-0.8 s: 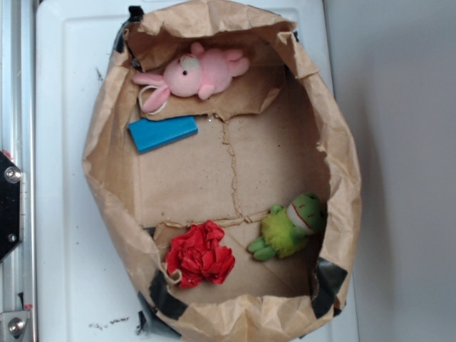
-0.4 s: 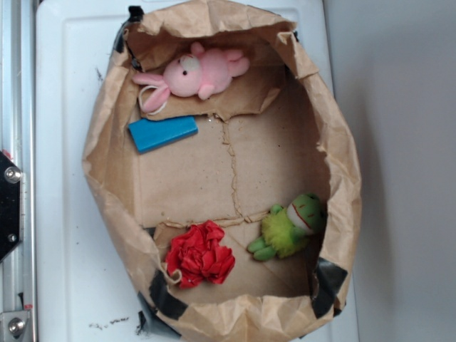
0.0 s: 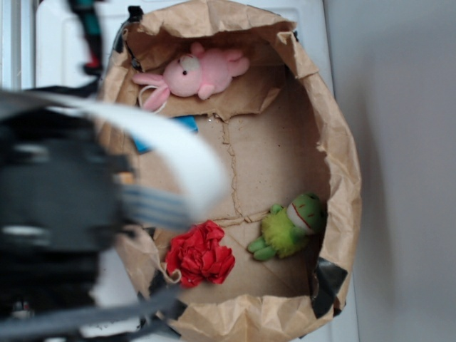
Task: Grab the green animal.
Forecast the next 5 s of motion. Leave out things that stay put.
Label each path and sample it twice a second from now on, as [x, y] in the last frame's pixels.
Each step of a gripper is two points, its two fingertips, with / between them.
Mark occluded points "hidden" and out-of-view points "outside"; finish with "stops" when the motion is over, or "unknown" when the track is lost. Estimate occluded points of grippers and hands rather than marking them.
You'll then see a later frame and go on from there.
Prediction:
black robot gripper: [68, 135]/[68, 221] [255, 121]/[254, 209] [263, 118]/[257, 202] [239, 166]/[237, 250] [244, 185]/[241, 270] [224, 176]/[221, 258] [253, 148]/[250, 226] [293, 145]/[291, 219] [278, 160]/[274, 228] [273, 176]/[270, 244] [261, 185]/[258, 255]

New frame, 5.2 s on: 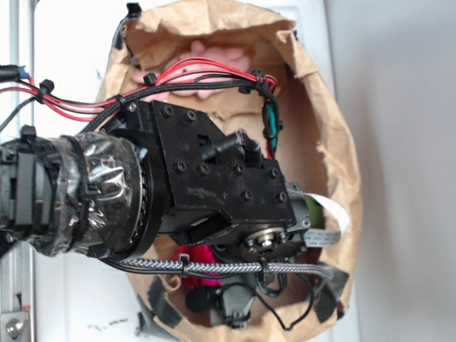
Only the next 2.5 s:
brown paper bag: [224, 171] [226, 174] [227, 177] [228, 179] [230, 183] [231, 185]
black robot gripper: [251, 192]/[246, 264] [268, 197]/[264, 267] [285, 203]/[281, 271] [302, 209]/[298, 276] [314, 219]/[307, 285] [324, 228]/[315, 292]

